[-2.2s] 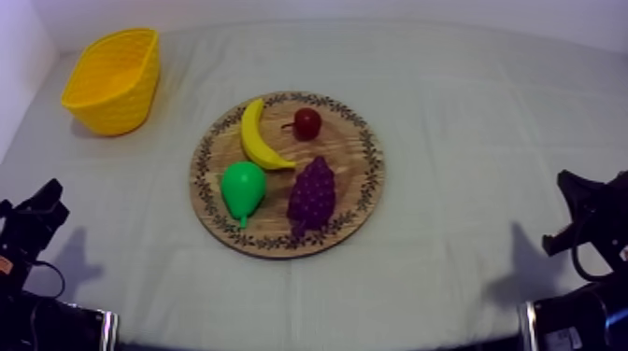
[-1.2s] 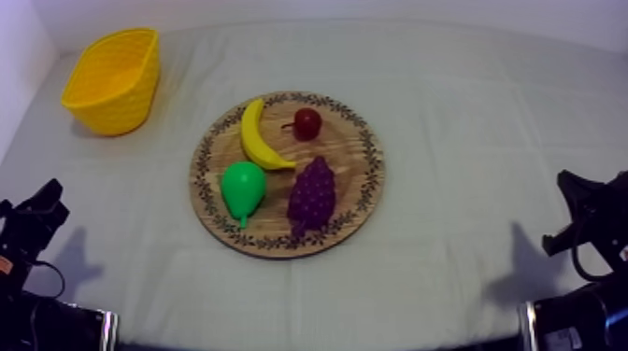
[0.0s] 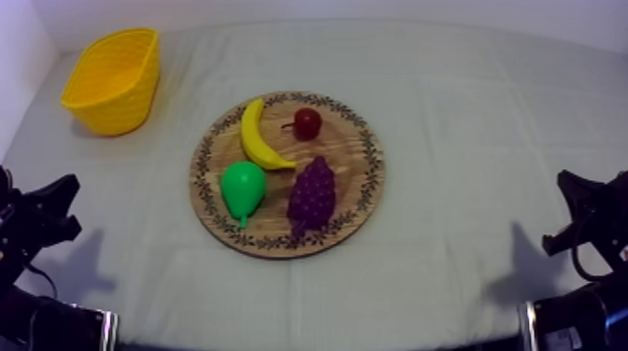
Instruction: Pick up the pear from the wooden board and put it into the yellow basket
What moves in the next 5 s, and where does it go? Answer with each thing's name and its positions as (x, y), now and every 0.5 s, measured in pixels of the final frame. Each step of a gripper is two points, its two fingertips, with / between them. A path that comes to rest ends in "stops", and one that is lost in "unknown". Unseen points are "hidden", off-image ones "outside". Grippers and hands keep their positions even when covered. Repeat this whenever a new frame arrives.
robot's left gripper: (76, 184)/(76, 184) (73, 168)/(73, 168) (91, 130)/(91, 130) (136, 126)/(136, 126) (205, 141)/(205, 141) (207, 148)/(210, 148) (194, 162)/(235, 165) (186, 171)/(264, 179) (181, 186)/(255, 195) (197, 196)/(264, 206) (208, 191)/(271, 201)

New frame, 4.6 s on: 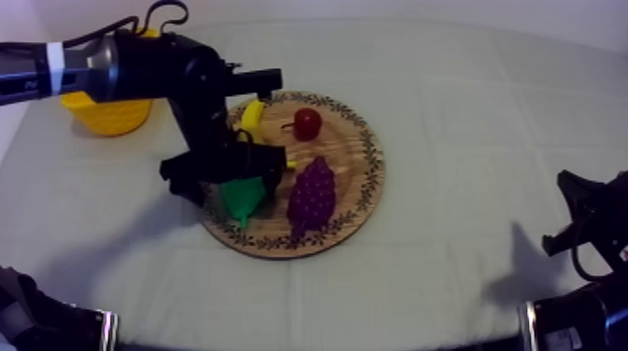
green toy pear: (243, 190) (243, 190) (245, 192) (242, 183) (235, 150) (230, 104) (197, 71) (145, 47) (92, 32) (85, 33) (93, 48)
robot's left gripper: (200, 196)/(266, 206) (208, 191)/(270, 201) (219, 196)/(264, 204) (217, 186)/(263, 196) (208, 150)/(260, 159) (202, 106)/(256, 108) (176, 89)/(226, 87) (124, 66)/(167, 59) (75, 47)/(111, 37) (71, 46)/(106, 35) (80, 64)/(114, 54)

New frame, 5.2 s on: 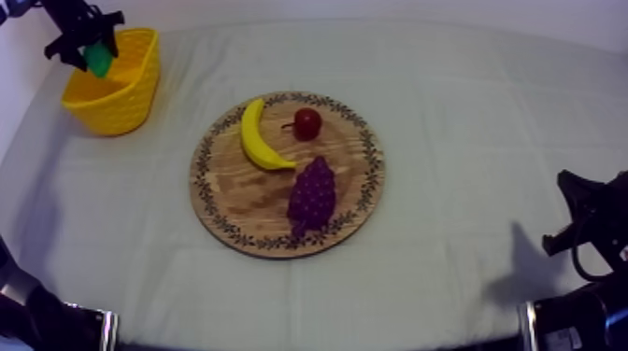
green toy pear: (97, 57) (110, 74) (124, 76) (127, 76) (122, 80) stops
robot's left gripper: (86, 73)/(119, 63) (97, 91)/(130, 82) (89, 93)/(135, 80) (87, 94)/(132, 81) (73, 81)/(120, 67) (49, 67)/(98, 50) (47, 67)/(94, 51) (38, 92)/(75, 78) (21, 123)/(50, 110) (29, 141)/(41, 134) (41, 148)/(41, 148)

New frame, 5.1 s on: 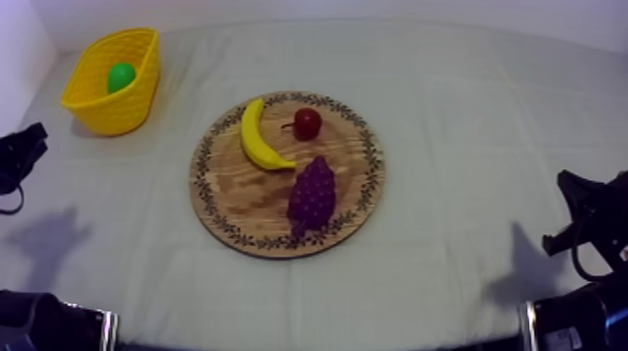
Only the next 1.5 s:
robot's left gripper: (43, 150)/(44, 150) (53, 174)/(53, 174) (58, 187)/(58, 187) (60, 187)/(60, 187)

